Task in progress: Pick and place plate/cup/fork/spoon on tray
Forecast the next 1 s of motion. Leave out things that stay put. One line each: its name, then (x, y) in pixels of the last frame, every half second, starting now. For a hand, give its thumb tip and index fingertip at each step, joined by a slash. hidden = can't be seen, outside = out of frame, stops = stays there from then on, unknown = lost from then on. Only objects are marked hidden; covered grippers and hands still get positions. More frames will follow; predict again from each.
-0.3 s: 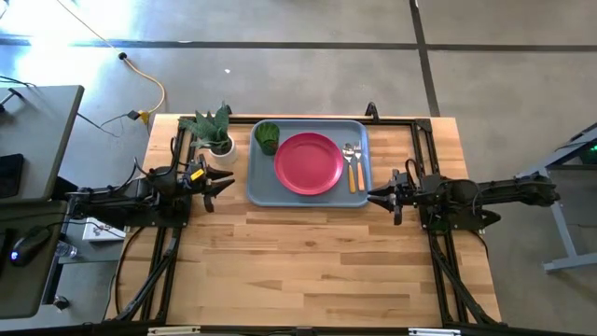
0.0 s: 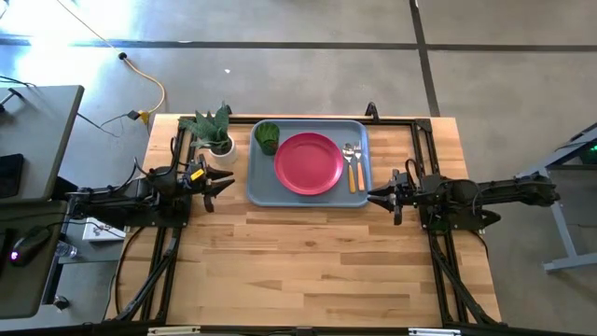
human hand: outside (13, 248)/(32, 250) (2, 247)/(24, 233)

